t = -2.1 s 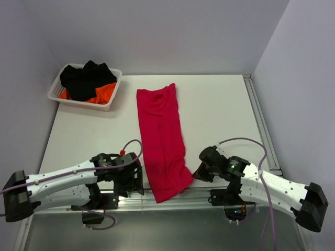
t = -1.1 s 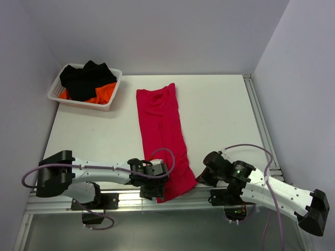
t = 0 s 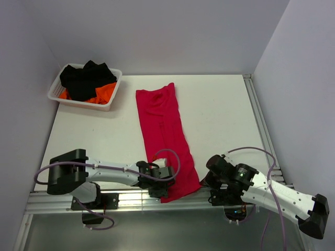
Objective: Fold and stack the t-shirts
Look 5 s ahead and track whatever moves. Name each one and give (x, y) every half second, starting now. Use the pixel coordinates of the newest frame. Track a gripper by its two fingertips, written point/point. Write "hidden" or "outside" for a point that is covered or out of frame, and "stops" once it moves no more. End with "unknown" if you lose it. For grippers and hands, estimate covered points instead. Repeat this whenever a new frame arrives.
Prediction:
red t-shirt: (165, 142) (165, 142) (164, 140) (164, 135) (163, 126) stops
robot's left gripper: (161, 197)/(167, 196) (167, 197)/(167, 197) (161, 191)/(161, 191) (159, 175)/(159, 175) (153, 154)/(153, 154) (155, 137)/(155, 137) (150, 132)/(150, 132) (142, 137)/(152, 131) (134, 112)/(147, 102) (124, 139)/(137, 130) (119, 146)/(133, 138)
robot's right gripper: (201, 184)/(201, 184) (201, 185)/(201, 186) (199, 180)/(199, 180) (199, 168)/(199, 169) (195, 149)/(195, 149) (189, 128)/(189, 128) (184, 125)/(185, 125) (171, 116)/(186, 119) (179, 107)/(196, 112) (175, 125)/(192, 129) (159, 149)/(176, 152)

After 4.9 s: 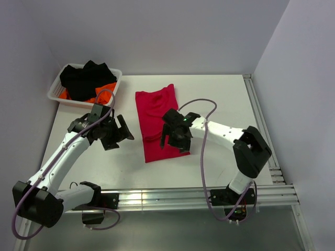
red t-shirt: (162, 125) (162, 125) (162, 125) (162, 125) (162, 125) (162, 125) (162, 125) (162, 125) (162, 125) (164, 129) (164, 135)
robot's left gripper: (119, 146)/(133, 138) (116, 148)/(131, 141) (115, 149)/(129, 142) (115, 148)/(129, 141) (121, 153)/(133, 146) (131, 158)/(141, 152) (139, 162)/(149, 157) (142, 161)/(149, 156) (146, 158)/(146, 158) (144, 156)/(144, 156) (139, 157)/(139, 157)
robot's right gripper: (162, 148)/(179, 152) (148, 144)/(163, 146) (144, 135)/(159, 136) (153, 113)/(167, 117) (180, 112)/(194, 118) (187, 142)/(201, 149) (184, 146)/(197, 153) (183, 146)/(189, 149) (187, 148)/(187, 148) (191, 148)/(191, 148) (198, 154)/(198, 154)

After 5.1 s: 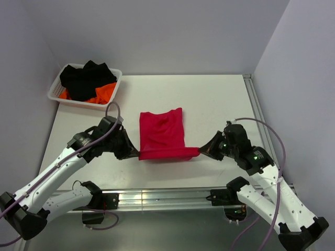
red t-shirt: (164, 136) (164, 134) (164, 133) (163, 132) (162, 132) (162, 132) (162, 132) (163, 127) (187, 101) (226, 88) (226, 88)
robot's left gripper: (139, 154)/(139, 154) (144, 138)/(144, 138) (137, 120)/(141, 117) (121, 99)/(131, 89) (124, 130)/(134, 121) (131, 132)/(139, 125) (126, 122)/(134, 114) (119, 124)/(128, 116) (118, 124)/(126, 116) stops
robot's right gripper: (199, 150)/(199, 150) (195, 131)/(195, 131) (176, 104)/(183, 107) (174, 90)/(188, 98) (183, 115)/(197, 123) (185, 123)/(200, 130) (176, 123)/(189, 130) (177, 122)/(177, 122) (201, 94)/(201, 94) (238, 82)/(245, 94) (233, 85)/(242, 98)

